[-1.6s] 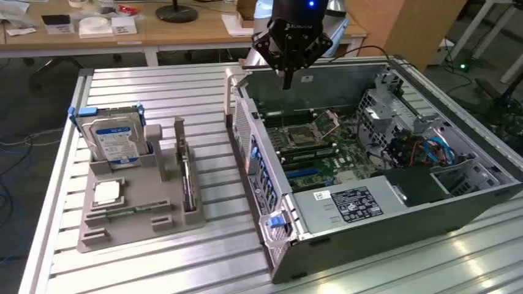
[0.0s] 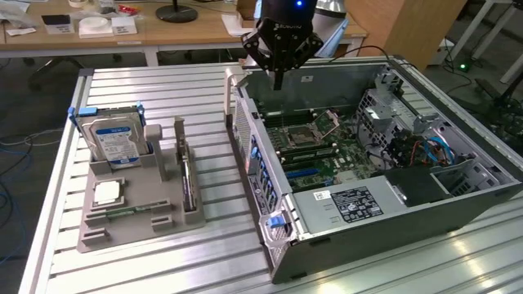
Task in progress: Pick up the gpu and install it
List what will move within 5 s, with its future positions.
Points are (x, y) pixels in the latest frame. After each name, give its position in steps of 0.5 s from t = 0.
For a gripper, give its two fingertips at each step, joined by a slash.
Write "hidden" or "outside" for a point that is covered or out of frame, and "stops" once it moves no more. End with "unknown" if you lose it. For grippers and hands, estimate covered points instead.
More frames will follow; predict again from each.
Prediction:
gripper: (275, 88)/(274, 88) (270, 88)/(270, 88) (267, 88)/(266, 88) (263, 89)/(263, 89) (256, 89)/(256, 89) (252, 90)/(252, 90) (248, 90)/(248, 90) (244, 90)/(244, 90) (240, 91)/(240, 91) (236, 91)/(236, 91) (232, 91)/(231, 91)

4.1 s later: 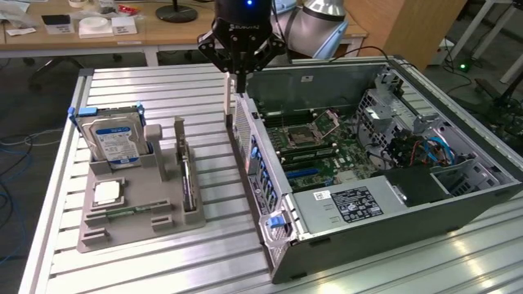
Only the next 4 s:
gripper: (239, 91)/(239, 91) (235, 91)/(235, 91) (231, 92)/(231, 92) (227, 92)/(226, 92) (222, 92)/(222, 92) (218, 93)/(217, 93) (213, 93)/(213, 93) (206, 94)/(206, 94) (198, 95)/(198, 95)

